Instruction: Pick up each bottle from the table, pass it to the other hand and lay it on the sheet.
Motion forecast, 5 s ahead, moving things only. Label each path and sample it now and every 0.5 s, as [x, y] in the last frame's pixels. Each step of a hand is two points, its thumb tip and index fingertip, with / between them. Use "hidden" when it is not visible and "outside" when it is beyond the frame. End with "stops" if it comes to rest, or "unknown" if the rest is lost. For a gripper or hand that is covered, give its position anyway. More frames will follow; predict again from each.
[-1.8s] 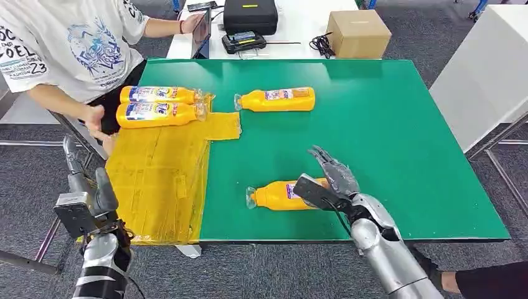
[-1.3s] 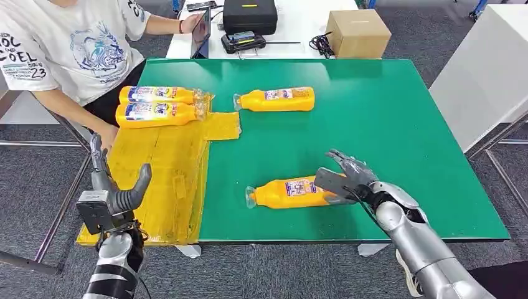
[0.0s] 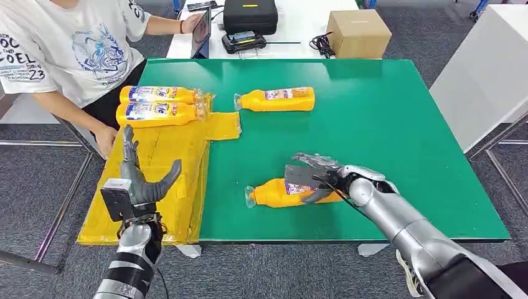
orange detergent bottle: [299, 192] [299, 192] [299, 192] [299, 192] [297, 193] [295, 194] [282, 189] [284, 162] [317, 155] [304, 177] [263, 188]
left robot hand: [178, 161]/[129, 126] [182, 161]/[133, 126] [185, 161]/[138, 126] [189, 160]/[143, 126] [191, 161]/[146, 127] [194, 162]/[150, 128] [192, 165]/[148, 131] [186, 169]/[139, 136] [189, 174]/[149, 141] [215, 190]/[189, 147] [239, 208]/[217, 159]
right robot hand: [304, 201]/[296, 154] [309, 203]/[298, 159] [314, 206]/[301, 164] [319, 209]/[303, 169] [315, 211]/[299, 171] [310, 212]/[295, 173] [297, 208]/[289, 171] [284, 187]/[303, 155] [299, 178]/[340, 158] [287, 200]/[327, 181] [255, 218]/[286, 189]
human hand on the left: [118, 134]/[110, 155] [118, 134]/[109, 155] [118, 134]/[109, 155] [118, 134]/[109, 155] [116, 136]/[108, 157] [115, 138]/[106, 159] [114, 138]/[106, 160] [115, 136]/[106, 158] [116, 135]/[106, 157] [113, 102]/[108, 121] [191, 89]/[187, 105]

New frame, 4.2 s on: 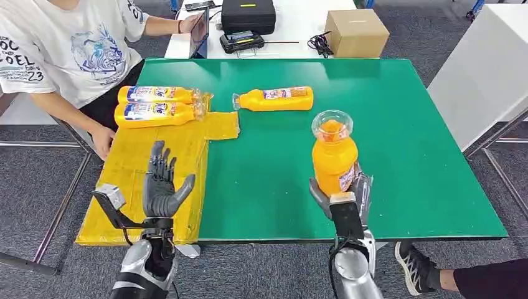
orange detergent bottle: [335, 161] [283, 188] [250, 188] [231, 192] [214, 201] [212, 199] [204, 190] [183, 174] [156, 160] [138, 160] [137, 179]
orange detergent bottle: [275, 99] [275, 99] [275, 99] [290, 116] [295, 188] [293, 189] [290, 187] [288, 184] stops
left robot hand: [192, 176]/[158, 142] [230, 199]/[210, 149] [245, 214]/[223, 166] [246, 217]/[233, 161] [235, 211]/[220, 162] [233, 206]/[219, 168] [225, 194]/[211, 164] [204, 178]/[192, 148] [175, 176]/[173, 136] [158, 180]/[163, 140] [157, 193]/[166, 162]
right robot hand: [312, 180]/[357, 166] [270, 214]/[306, 191] [245, 221]/[273, 188] [232, 224]/[254, 189] [219, 227]/[240, 197] [217, 226]/[236, 191] [221, 217]/[243, 174] [240, 205]/[261, 148] [266, 205]/[273, 135] [281, 204]/[278, 128] [278, 201]/[271, 131]
human hand on the left: [116, 135]/[106, 157] [111, 81]/[110, 97] [245, 94]/[239, 110] [264, 112]/[259, 126] [257, 177]/[258, 193] [247, 173]/[255, 184] [245, 174]/[255, 186] [221, 151]/[228, 167] [148, 79]/[153, 91] [105, 80]/[106, 91] [107, 150]/[101, 164]
human hand on the right: [200, 15]/[205, 22] [200, 15]/[205, 22] [200, 15]/[205, 22] [200, 15]/[205, 22] [201, 14]/[206, 21] [201, 14]/[206, 21] [202, 14]/[206, 21] [199, 12]/[202, 17] [192, 8]/[192, 6] [198, 63]/[210, 60] [229, 186]/[261, 185]

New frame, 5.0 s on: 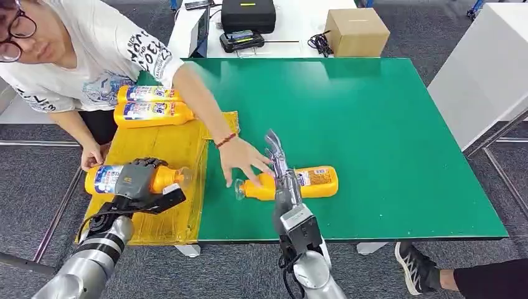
orange detergent bottle: [287, 184] [290, 196] [291, 197] [291, 197] [291, 197] [291, 197] [291, 197] [291, 197] [291, 197] [292, 196] [293, 193]
left robot hand: [157, 193]/[166, 162] [158, 194]/[167, 164] [169, 194]/[175, 157] [176, 196]/[176, 156] [155, 155]/[136, 122] [89, 140]/[60, 109] [112, 150]/[75, 120] [134, 159]/[90, 131] [153, 167]/[103, 140] [157, 167]/[108, 140] [161, 168]/[112, 140]
right robot hand: [278, 201]/[271, 131] [273, 198]/[264, 135] [268, 202]/[257, 138] [264, 197]/[252, 139] [241, 192]/[253, 140] [233, 199]/[265, 137] [255, 205]/[273, 147] [276, 210]/[282, 157] [295, 214]/[291, 165] [307, 212]/[300, 164] [311, 210]/[305, 165]
human hand on the left: [107, 150]/[101, 164] [107, 156]/[100, 167] [108, 157]/[100, 168] [113, 149]/[106, 164] [116, 134]/[109, 155] [113, 140]/[106, 157] [113, 140]/[106, 157] [114, 139]/[106, 157] [114, 138]/[106, 158] [114, 141]/[105, 164] [114, 142]/[105, 165]
human hand on the right: [229, 186]/[261, 185] [237, 202]/[258, 203] [216, 173]/[252, 178] [104, 56]/[92, 60] [103, 66]/[99, 77] [167, 51]/[176, 50] [168, 53]/[177, 52] [169, 55]/[178, 55] [169, 56]/[179, 56] outside outside

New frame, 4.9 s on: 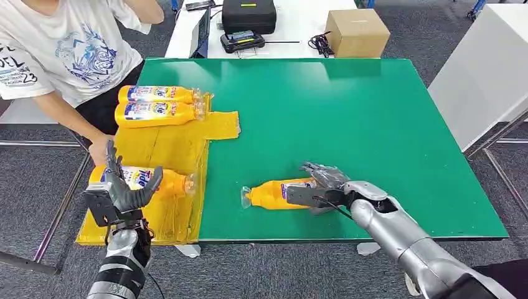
orange detergent bottle: [142, 182] [142, 182] [141, 181] [146, 159] [151, 138] stops
orange detergent bottle: [294, 194] [292, 188] [277, 181] [303, 154] [331, 151] [309, 168] [265, 180] [229, 193] [215, 200] [213, 203] [212, 198]
left robot hand: [159, 168]/[111, 140] [167, 166]/[119, 138] [170, 168]/[124, 141] [168, 172]/[122, 145] [192, 183]/[162, 151] [223, 200]/[208, 159] [235, 209]/[222, 166] [236, 210]/[225, 165] [233, 210]/[225, 168] [230, 211]/[225, 176] [229, 205]/[222, 172]
right robot hand: [312, 211]/[305, 164] [305, 206]/[302, 169] [291, 204]/[293, 170] [301, 184]/[327, 155] [315, 182]/[355, 158] [295, 199]/[331, 173] [261, 213]/[288, 181] [233, 228]/[252, 191] [222, 236]/[239, 197] [218, 236]/[235, 197] [217, 232]/[233, 191]
human hand on the left: [115, 142]/[106, 165] [114, 141]/[105, 165] [113, 145]/[102, 164] [116, 134]/[109, 147] [106, 118]/[107, 149] [104, 134]/[103, 164] [108, 148]/[102, 170] stops
human hand on the right: outside outside [95, 42]/[88, 56] [114, 65]/[115, 73] [128, 81]/[133, 84] stops

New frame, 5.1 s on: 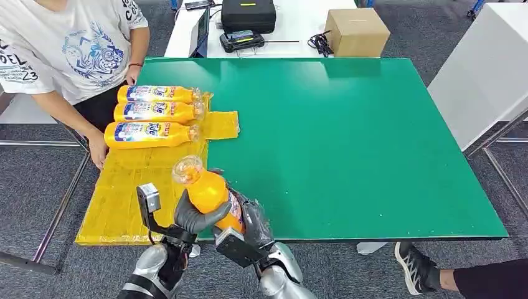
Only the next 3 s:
orange detergent bottle: [211, 197] [191, 169] [168, 159] [140, 169] [130, 180] [136, 183] [139, 185]
left robot hand: [229, 204]/[221, 171] [213, 171]/[196, 140] [187, 169]/[175, 133] [155, 184]/[157, 145] [144, 196]/[155, 159] [149, 198]/[162, 166] [153, 200]/[166, 171]
right robot hand: [216, 230]/[233, 190] [210, 221]/[237, 165] [255, 204]/[264, 143] [287, 195]/[297, 128] [293, 194]/[307, 125] [289, 194]/[300, 128] [286, 194]/[295, 130]

